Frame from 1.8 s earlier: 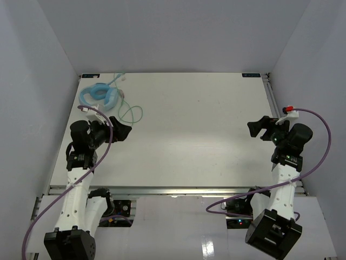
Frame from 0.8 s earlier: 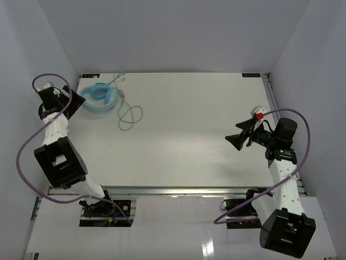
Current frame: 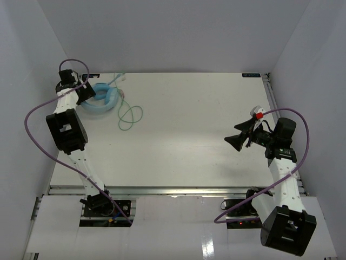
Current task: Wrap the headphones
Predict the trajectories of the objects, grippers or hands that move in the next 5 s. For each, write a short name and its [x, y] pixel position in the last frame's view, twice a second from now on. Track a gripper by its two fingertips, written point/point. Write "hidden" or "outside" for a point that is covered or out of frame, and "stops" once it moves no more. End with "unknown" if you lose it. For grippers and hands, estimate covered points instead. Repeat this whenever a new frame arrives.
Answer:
light blue headphones: [101, 97] [101, 97] [101, 97] [124, 106] [165, 124] [171, 99] [173, 70] [177, 57] [171, 51] [166, 45] [156, 38]
green headphone cable: [128, 110] [128, 110] [129, 109] [158, 121] [213, 143] [180, 136] [150, 126] [150, 123] [153, 120] [156, 117] [158, 117]
robot's left gripper: [80, 103]/[93, 96] [79, 104]/[90, 99] [84, 105]/[87, 104] [90, 100]/[93, 98] [176, 93]/[178, 95] [132, 72]/[135, 73] [137, 58]/[141, 59] [155, 59]/[158, 58] [157, 59]/[160, 59] [153, 56]/[155, 55] [139, 47]/[142, 46]
robot's right gripper: [225, 137]/[234, 126] [224, 138]/[233, 126] [224, 137]/[233, 126] [225, 137]/[235, 126] [226, 138]/[237, 127] [230, 136]/[243, 125] [224, 138]/[233, 124] [205, 105]/[211, 89] [180, 106]/[183, 89] [161, 134]/[159, 126] [170, 143]/[169, 141]

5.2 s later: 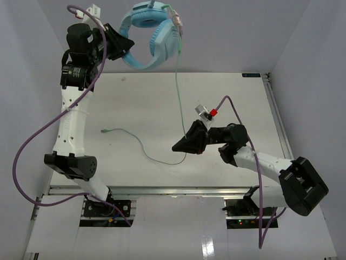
light blue headphones: [151, 35] [148, 50] [166, 88] [167, 114] [171, 104] [179, 88] [180, 70] [179, 50] [179, 30] [171, 24] [164, 39]
green headphone cable: [159, 118] [154, 114] [172, 125] [194, 111] [192, 112] [183, 122] [178, 118] [175, 110] [171, 102] [173, 103] [174, 107]
robot's left gripper: [130, 43]/[133, 42] [123, 53]/[126, 52] [145, 80]/[147, 81] [148, 100]/[150, 102] [154, 89]/[156, 92] [162, 70]/[164, 72] [169, 47]/[171, 48] [167, 36]/[170, 36] [149, 22]/[152, 22] [140, 22]/[143, 21] [134, 33]/[137, 32]
robot's right gripper: [172, 148]/[172, 148] [167, 111]/[167, 111] [202, 90]/[202, 90] [219, 63]/[219, 63] [214, 63]/[215, 62] [185, 83]/[186, 83] [182, 90]/[182, 88] [169, 113]/[168, 111] [170, 135]/[167, 131] [169, 150]/[165, 144] [164, 147]/[163, 145]

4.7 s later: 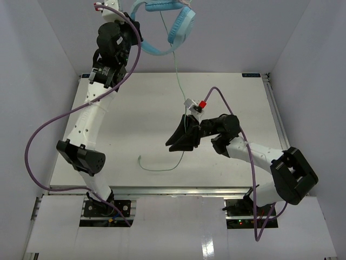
light blue headphones: [165, 23] [163, 54] [161, 86] [161, 103] [167, 115] [172, 122] [175, 119] [178, 110] [178, 87] [178, 63] [177, 44]
green headphone cable: [174, 104] [174, 110] [174, 116] [183, 119] [183, 118] [185, 117] [189, 114] [190, 108] [186, 93] [181, 76] [176, 63]
robot's left gripper: [135, 23]/[138, 22] [134, 47]/[138, 47] [137, 77]/[140, 78] [141, 96]/[144, 97] [151, 104]/[153, 105] [160, 110]/[162, 112] [166, 109]/[168, 111] [165, 97]/[167, 99] [171, 72]/[173, 73] [159, 50]/[162, 51] [146, 38]/[150, 38]
robot's right gripper: [168, 149]/[165, 144] [158, 134]/[158, 133] [171, 114]/[171, 113] [191, 95]/[191, 95] [193, 78]/[194, 78] [193, 74]/[194, 72] [184, 78]/[184, 77] [180, 90]/[181, 89] [169, 112]/[168, 111] [164, 131]/[162, 129] [165, 131]/[164, 128]

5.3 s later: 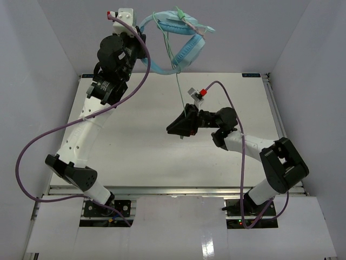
light blue headphones: [174, 41] [170, 38] [169, 54] [168, 80] [170, 113] [172, 124] [172, 127] [171, 129] [171, 130] [173, 132] [174, 133]
green headphone cable: [173, 58] [170, 57] [169, 68] [169, 86] [173, 113] [174, 125] [173, 127] [173, 129] [172, 131] stops
robot's left gripper: [141, 34]/[144, 34] [134, 29]/[138, 30] [133, 40]/[137, 40] [143, 73]/[146, 74] [156, 107]/[158, 108] [160, 112]/[162, 114] [159, 117]/[160, 118] [157, 119]/[159, 120] [157, 120]/[159, 121] [160, 121]/[162, 122] [161, 122]/[162, 123]
robot's right gripper: [167, 131]/[166, 128] [168, 131]/[167, 129] [166, 117]/[166, 117] [175, 115]/[175, 114] [188, 96]/[188, 95] [185, 94]/[185, 94] [185, 97]/[186, 93] [186, 101]/[187, 89] [187, 102]/[188, 85] [188, 99]/[186, 82] [187, 104]/[182, 86]

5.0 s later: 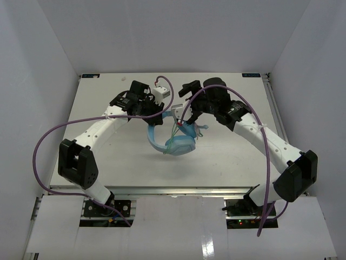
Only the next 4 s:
light blue headphones: [174, 133] [174, 134] [174, 134] [174, 133] [175, 128] [178, 118] stops
green headphone cable: [175, 132] [176, 132] [176, 131] [176, 130] [177, 126] [179, 116] [179, 118] stops
robot's left gripper: [161, 122]/[163, 123] [162, 122]/[164, 123] [163, 122]/[165, 124] [163, 122]/[164, 124] [161, 117]/[163, 119] [163, 112]/[165, 113] [160, 113]/[166, 115] [154, 104]/[167, 109] [130, 103]/[148, 108]
robot's right gripper: [187, 104]/[183, 86] [189, 105]/[185, 85] [188, 108]/[185, 87] [194, 107]/[192, 87] [203, 107]/[209, 87] [214, 122]/[225, 103] [216, 124]/[227, 107] [218, 124]/[229, 108] [223, 122]/[239, 111]

